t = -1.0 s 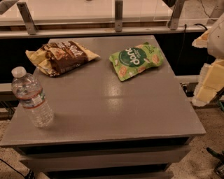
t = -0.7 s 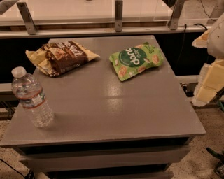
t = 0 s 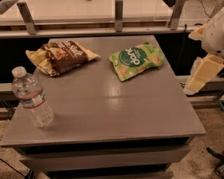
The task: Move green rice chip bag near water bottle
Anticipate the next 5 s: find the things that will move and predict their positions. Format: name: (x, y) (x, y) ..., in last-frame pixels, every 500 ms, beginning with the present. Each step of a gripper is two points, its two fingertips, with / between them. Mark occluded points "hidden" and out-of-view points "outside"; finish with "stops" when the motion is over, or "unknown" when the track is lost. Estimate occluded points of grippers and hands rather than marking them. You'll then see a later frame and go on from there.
green rice chip bag: (136, 61) (136, 61) (136, 61) (136, 61) (136, 61) (136, 61) (136, 61) (136, 61) (135, 59) (130, 59) (118, 58)
robot gripper with tan fingers: (190, 36)/(188, 92) (175, 29)/(173, 79) (165, 29)/(165, 74) (158, 31)/(159, 75) (150, 34)/(154, 76) (143, 38)/(147, 74) (135, 41)/(140, 72) (135, 46)/(139, 71) (136, 51)/(138, 66) (132, 49)/(135, 65) (120, 48)/(125, 67)

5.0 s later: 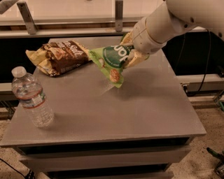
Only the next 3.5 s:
green rice chip bag: (118, 58) (105, 65) (91, 72) (81, 76) (79, 77) (79, 77) (82, 84) (85, 91)
robot gripper with tan fingers: (120, 48)/(125, 67) (105, 52)/(112, 72) (90, 57)/(100, 78) (80, 60)/(91, 82) (78, 60)/(88, 82) (77, 61)/(88, 82) (72, 53)/(94, 88) (67, 45)/(100, 94)

